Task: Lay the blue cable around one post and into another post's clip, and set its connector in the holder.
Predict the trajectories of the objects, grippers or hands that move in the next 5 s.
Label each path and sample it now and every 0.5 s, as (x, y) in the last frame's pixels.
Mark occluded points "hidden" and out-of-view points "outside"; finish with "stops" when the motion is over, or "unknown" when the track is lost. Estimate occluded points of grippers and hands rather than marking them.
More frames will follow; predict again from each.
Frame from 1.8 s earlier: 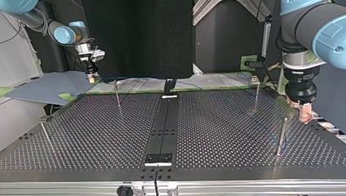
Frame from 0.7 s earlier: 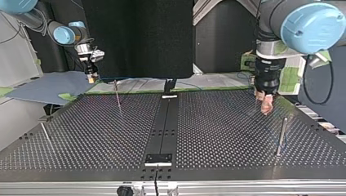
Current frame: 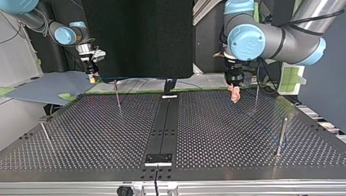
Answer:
robot's left gripper: (233, 88) (212, 97) (182, 104) (151, 106) (128, 96) (118, 74) (118, 51) (121, 55) (132, 61) (138, 56) (134, 59)

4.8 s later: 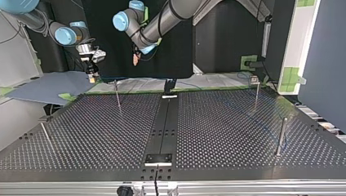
robot's left gripper: (137, 57) (133, 61) (129, 63) (126, 65) (132, 74) (135, 80) (132, 80) (133, 78) (133, 79) (129, 82) (134, 78)
robot's right gripper: (94, 79) (95, 79) (95, 79) (95, 79) (95, 79) (95, 78) (94, 78) (88, 80) (85, 80) (77, 79) (78, 79)

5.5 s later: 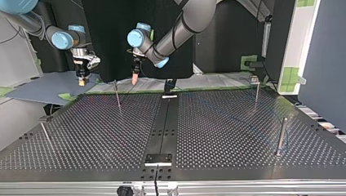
robot's left gripper: (135, 78) (138, 80) (144, 82) (144, 87) (146, 89) (143, 83) (136, 81) (135, 73) (136, 73) (138, 74) (144, 77)
robot's right gripper: (84, 82) (78, 80) (78, 80) (76, 82) (75, 83) (78, 83) (79, 82) stops

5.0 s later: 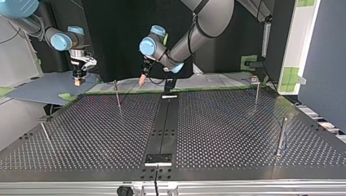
robot's left gripper: (144, 77) (144, 77) (148, 81) (160, 79) (168, 71) (184, 65) (199, 63) (209, 67) (218, 89) (248, 105) (272, 100)

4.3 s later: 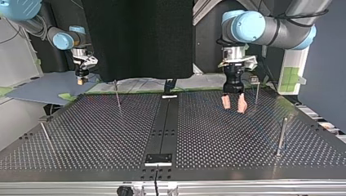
robot's left gripper: (232, 101) (268, 103) (277, 101) (289, 111) (307, 120) (290, 123) (281, 120) (278, 121) (276, 118) (278, 119) (279, 118)

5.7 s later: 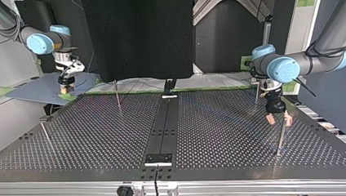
blue cable: (203, 107) (197, 109) (192, 109) (191, 109) stops
robot's right gripper: (67, 90) (59, 99) (43, 107) (47, 103) (45, 104) (42, 105) (42, 110) (41, 111) (43, 112) (43, 114) (44, 115)

